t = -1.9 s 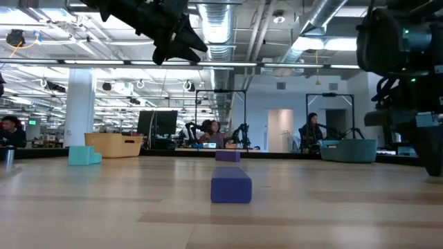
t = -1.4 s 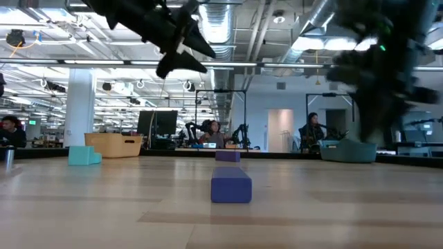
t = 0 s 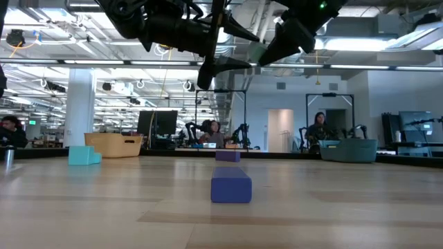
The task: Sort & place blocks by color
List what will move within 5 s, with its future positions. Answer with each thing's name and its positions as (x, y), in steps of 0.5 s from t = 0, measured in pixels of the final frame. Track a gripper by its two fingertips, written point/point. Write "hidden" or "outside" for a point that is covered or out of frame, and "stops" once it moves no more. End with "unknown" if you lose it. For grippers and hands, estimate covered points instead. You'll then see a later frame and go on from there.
green block: (257, 53) (254, 52) (250, 51) (234, 57) (163, 95) (113, 129) hidden hidden hidden hidden hidden
teal cube block: (81, 156) (81, 156) (81, 156) (81, 156) (81, 156) (81, 156) (81, 156) (81, 156) (80, 155) (79, 155) (84, 145)
robot's left gripper: (250, 65)/(257, 42) (249, 62)/(256, 40) (251, 58)/(256, 39) (251, 55)/(254, 46) (163, 97)/(168, 95) (112, 127)/(121, 128) (113, 123)/(124, 121) (114, 86)/(123, 79) (101, 87)/(110, 80) (101, 90)/(111, 84) (100, 91)/(112, 84)
robot's right gripper: (259, 64)/(260, 62) (259, 68)/(259, 65) (251, 60)/(252, 57) (254, 59)/(255, 57) (267, 82)/(280, 88) (263, 91)/(275, 100) (206, 127)/(222, 137) (106, 113)/(128, 118) (73, 139)/(97, 140) (69, 152)/(90, 152) (74, 149)/(83, 150)

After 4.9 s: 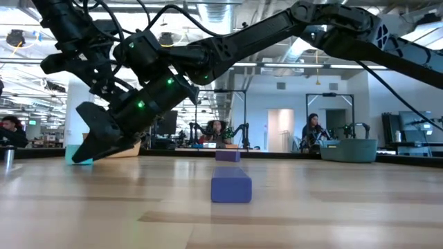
teal cube block: (79, 155) (107, 105) (125, 53) (127, 18) (127, 11) (127, 3) (118, 43) (109, 82) hidden hidden hidden
robot's left gripper: (100, 91)/(112, 84) (114, 82)/(126, 72) (125, 49)/(133, 34) (135, 21)/(140, 2) (134, 20)/outside (138, 16)/outside (138, 15)/(140, 5) (110, 82)/(117, 80) (104, 123)/(115, 123) (121, 92)/(130, 90) (90, 92)/(100, 90)
robot's right gripper: (76, 156)/(87, 156) (105, 90)/(112, 92) (128, 58)/(134, 59) (124, 12)/(130, 15) (131, 14)/(138, 13) (130, 10)/(136, 10) (130, 11)/(138, 11) (160, 64)/(176, 68) (152, 78)/(169, 85) (113, 93)/(132, 103) (84, 123)/(109, 128)

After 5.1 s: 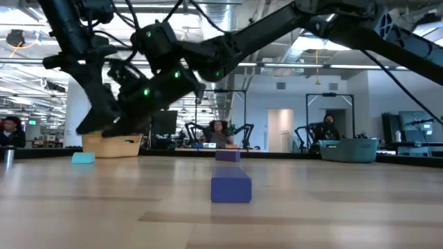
teal half-round block: (83, 158) (82, 158) (76, 159) (56, 159) (57, 159) (61, 158) (56, 159) (74, 142) (116, 103) (146, 94) (164, 82)
robot's left gripper: (90, 92)/(100, 91) (88, 93)/(98, 91) (83, 95)/(94, 93) (85, 94)/(95, 92) (84, 94)/(95, 92) (84, 94)/(95, 92) (84, 94)/(95, 92) (84, 94)/(95, 92) (90, 85)/(101, 81) (104, 74)/(113, 68) (131, 88)/(139, 76)
robot's right gripper: (79, 128)/(105, 133) (68, 156)/(94, 154) (73, 165)/(92, 164) (52, 152)/(69, 152) (46, 123)/(70, 125) (47, 153)/(70, 152) (55, 156)/(73, 158) (61, 149)/(69, 152) (111, 91)/(117, 95) (149, 89)/(152, 94) (171, 88)/(174, 95)

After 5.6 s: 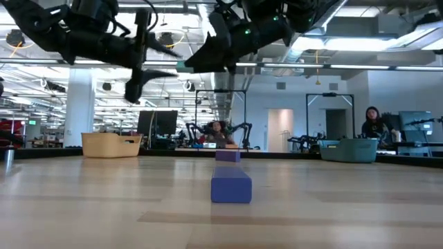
teal half-round block: (185, 66) (183, 63) (182, 63) (169, 84) (139, 109) (111, 128) hidden hidden hidden hidden hidden
robot's left gripper: (179, 74)/(182, 59) (185, 69)/(186, 56) (185, 63)/(185, 60) (173, 80)/(173, 77) (133, 112)/(134, 110) (103, 131)/(108, 131) (108, 119)/(117, 117) (145, 82)/(148, 78) (139, 80)/(139, 76) (131, 55)/(131, 49) (122, 49)/(121, 42)
robot's right gripper: (185, 63)/(189, 67) (185, 62)/(188, 65) (183, 59)/(187, 62) (190, 69)/(202, 75) (195, 75)/(208, 83) (190, 84)/(205, 97) (233, 91)/(250, 100) (243, 78)/(261, 95) (227, 85)/(254, 101) (209, 74)/(233, 85) (199, 54)/(218, 64)

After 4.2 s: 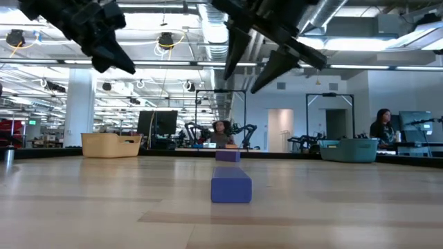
robot's left gripper: (134, 72)/(133, 67) (131, 46)/(131, 39) (126, 51)/(126, 45) (182, 48)/(183, 39) (182, 37)/(183, 26) (156, 41)/(154, 28) (95, 81)/(91, 66) (68, 129)/(69, 114) (89, 135)/(92, 122) (88, 141)/(89, 129) (96, 145)/(97, 134)
robot's right gripper: (224, 80)/(251, 93) (200, 69)/(220, 79) (212, 75)/(232, 83) (266, 81)/(285, 95) (278, 50)/(291, 80) (235, 44)/(249, 79) (233, 65)/(244, 102) (310, 112)/(331, 123) outside outside outside

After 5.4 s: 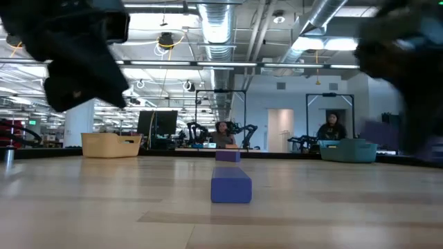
purple rectangular block: (397, 140) (328, 90) (258, 39) (216, 9) (199, 24) (127, 55) (55, 69) hidden hidden hidden hidden
robot's left gripper: (124, 106)/(126, 92) (197, 15)/outside (214, 8)/outside outside outside (153, 45)/(153, 42) (47, 56)/(46, 52) outside outside outside outside
robot's right gripper: (432, 158)/(438, 160) (253, 58)/(255, 63) (217, 25)/(219, 31) (210, 16)/(211, 22) (209, 17)/(212, 29) (229, 55)/(239, 69) (230, 63)/(239, 74) (230, 65)/(239, 76) (230, 67)/(239, 78) (228, 66)/(238, 77) (224, 53)/(235, 67)

